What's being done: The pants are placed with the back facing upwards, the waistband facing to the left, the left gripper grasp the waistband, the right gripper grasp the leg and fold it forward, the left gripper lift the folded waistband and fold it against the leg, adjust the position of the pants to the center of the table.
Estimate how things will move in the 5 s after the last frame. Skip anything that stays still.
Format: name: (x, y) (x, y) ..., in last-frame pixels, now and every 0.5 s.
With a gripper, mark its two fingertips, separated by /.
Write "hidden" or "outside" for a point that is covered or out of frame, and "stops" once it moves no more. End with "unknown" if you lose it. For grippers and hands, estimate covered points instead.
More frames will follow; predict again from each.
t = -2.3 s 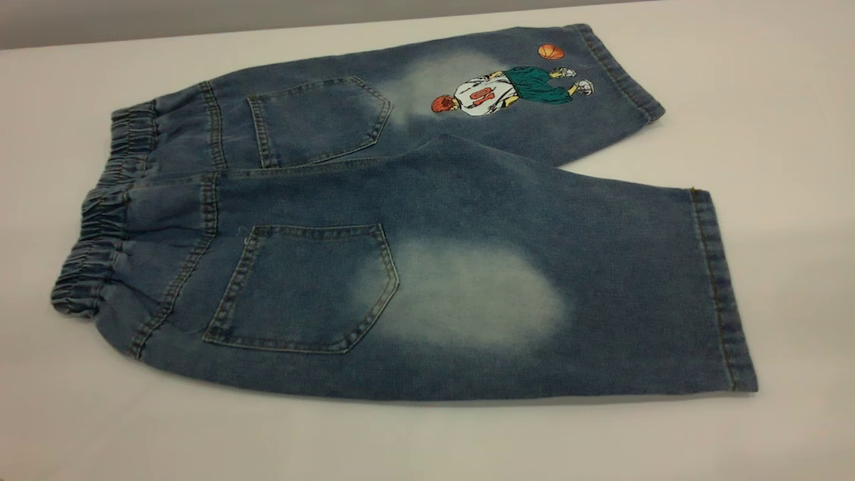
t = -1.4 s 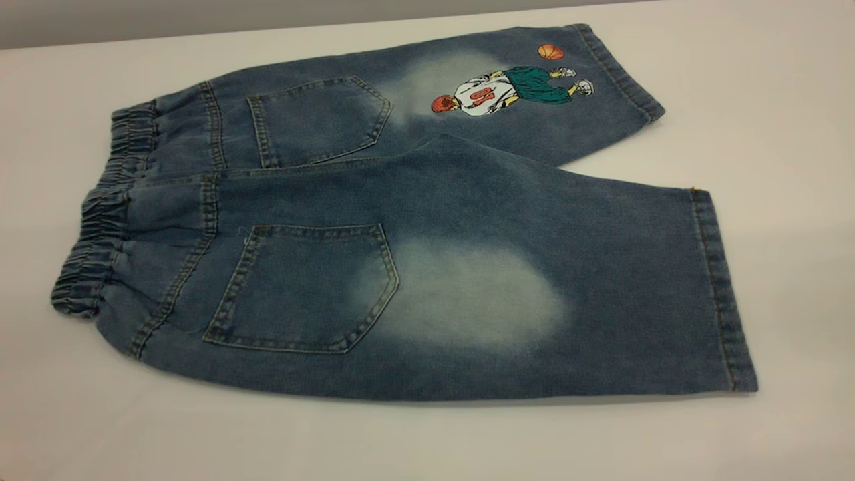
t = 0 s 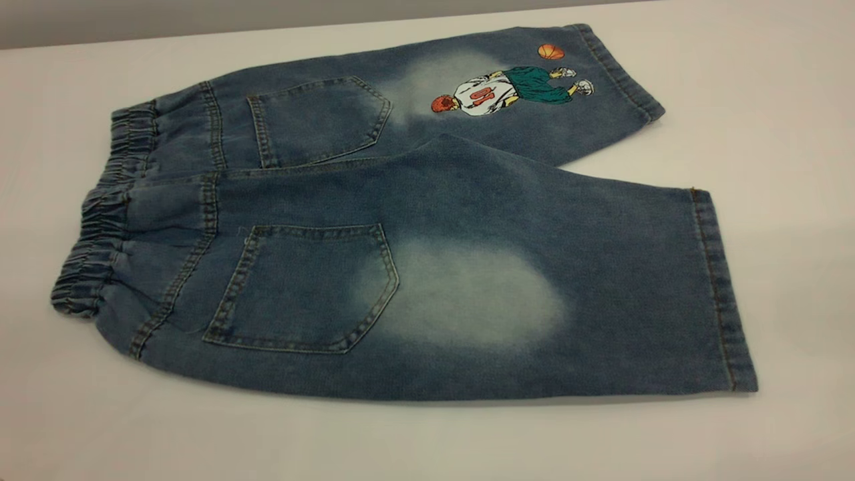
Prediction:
left gripper: outside outside outside outside (85, 271)/(6, 289) (94, 290)/(18, 307) (113, 293)/(44, 312) (118, 295)/(78, 308) (105, 266)/(86, 274) (88, 222)/(72, 228) (88, 222)/(72, 228)
right gripper: outside outside outside outside (735, 116)/(828, 153) (732, 116)/(822, 150) (731, 118)/(822, 151) (730, 120)/(820, 153) (723, 185)/(812, 220) (697, 307)/(783, 345) (660, 382)/(737, 422)

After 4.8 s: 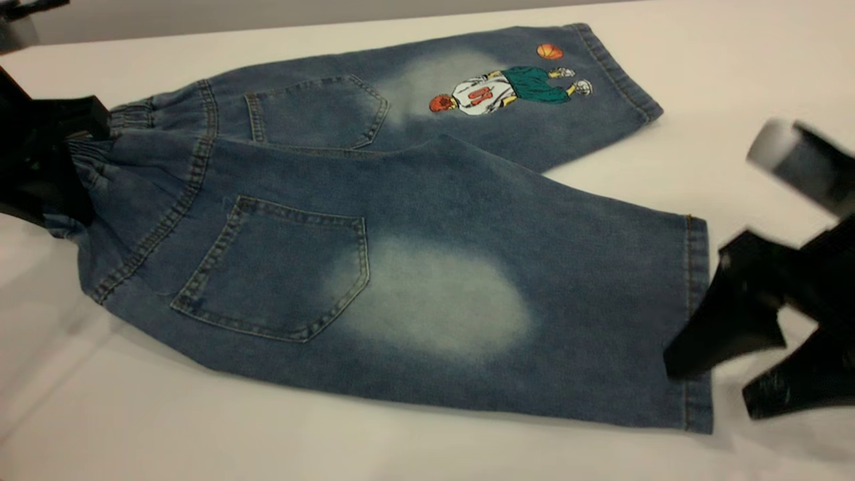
blue denim pants: (393, 228) (393, 228) (393, 227) (393, 225) (378, 228) (348, 239) (322, 234) (325, 197) (327, 200) (327, 199) (313, 176)
left gripper: (88, 222)/(72, 228) (88, 222)/(72, 228) (88, 222)/(72, 228) (88, 223)/(72, 230) (65, 241)/(49, 247) (33, 267)/(19, 274) outside (16, 155)/(9, 165) (41, 205)/(32, 213) (70, 220)/(58, 227) (82, 136)/(69, 146)
right gripper: (669, 370)/(749, 410) (645, 400)/(717, 440) (620, 384)/(678, 417) (644, 394)/(663, 405) (662, 355)/(681, 368) (697, 318)/(718, 332) (719, 223)/(742, 238) (689, 44)/(706, 62) (674, 18)/(690, 30) (664, 3)/(683, 11) (665, 9)/(692, 20)

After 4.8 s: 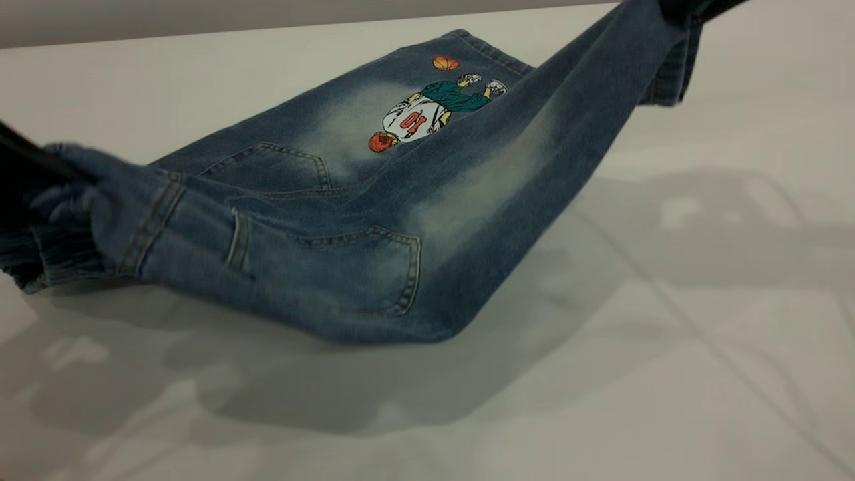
blue denim pants: (325, 194) (300, 158) (267, 140) (241, 129) (215, 121) (198, 139) (196, 149) (194, 168) (188, 190) (180, 197) (176, 200)
left gripper: (91, 179)/(77, 187) (72, 89)/(61, 101) (56, 52)/(45, 63) outside outside outside outside outside outside outside outside
right gripper: (665, 9)/(692, 20) outside outside outside outside (441, 0)/(452, 5) (444, 0)/(454, 6) (426, 0)/(462, 20) (397, 0)/(460, 33) (376, 0)/(444, 34) (373, 0)/(441, 36)

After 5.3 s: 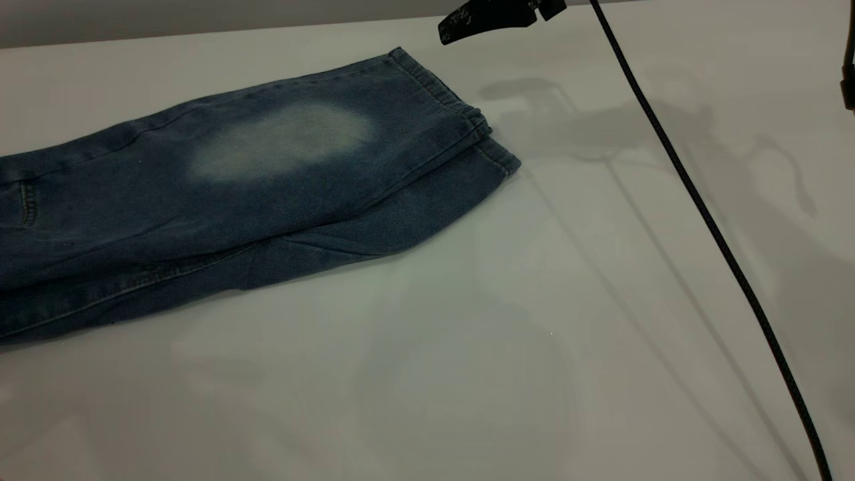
blue denim pants: (176, 200) (176, 200) (176, 200) (176, 200) (176, 200) (176, 200) (176, 200) (176, 200) (178, 200) (186, 196) (199, 187)
right gripper: (373, 0)/(441, 36) (368, 0)/(436, 34) (359, 0)/(427, 28) (359, 0)/(427, 26) (355, 0)/(423, 25) (352, 0)/(420, 26) (350, 0)/(418, 27) (350, 0)/(418, 27) (349, 0)/(417, 28) (349, 0)/(417, 28) (336, 0)/(405, 30)

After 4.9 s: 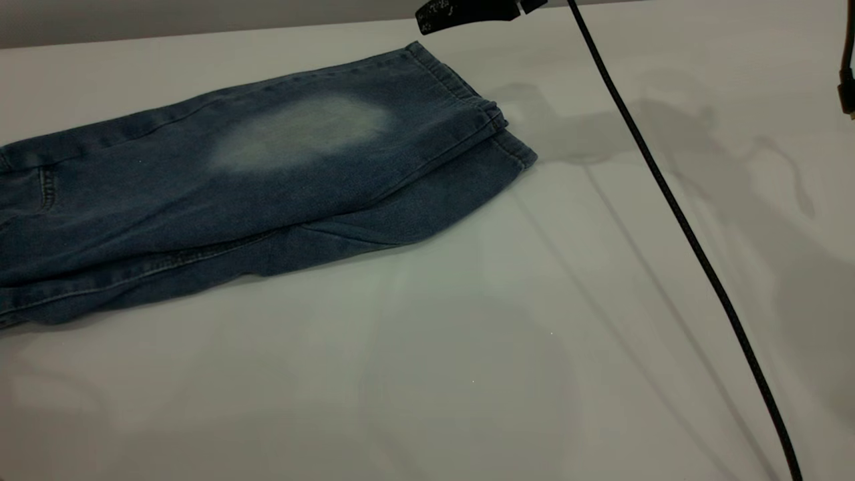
blue denim pants: (199, 187) (199, 187) (201, 176) (221, 166) (247, 155) (258, 144) (265, 139) (280, 143) (297, 150) (322, 153) (331, 163)
right gripper: (350, 0)/(418, 27) (261, 2)/(336, 50) (194, 43)/(273, 74) (177, 89)/(258, 111) (153, 144)/(234, 162) (188, 162)/(265, 171) (277, 165)/(345, 165) outside outside outside outside

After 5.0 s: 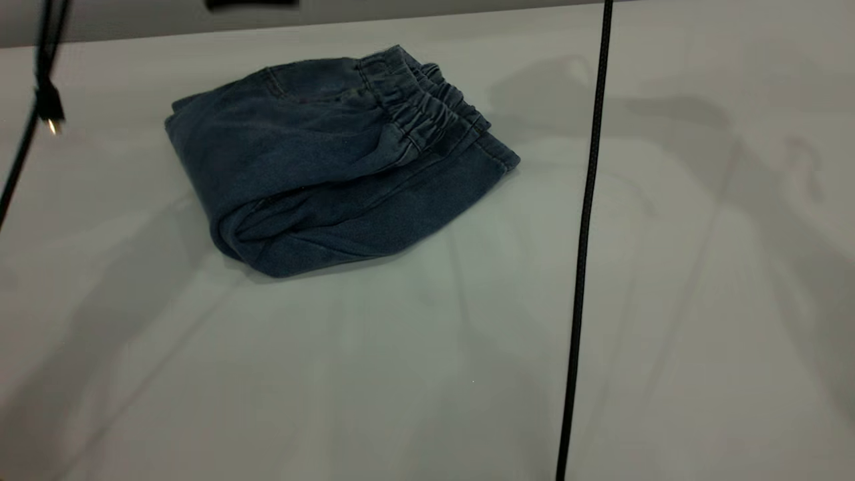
blue denim pants: (331, 163) (331, 163) (332, 163) (338, 167) (412, 191) (401, 224) stops
right gripper: outside outside (254, 128)/(319, 99) (328, 175)/(386, 147) (389, 208)/(461, 190) (355, 246)/(433, 240) outside outside outside outside outside

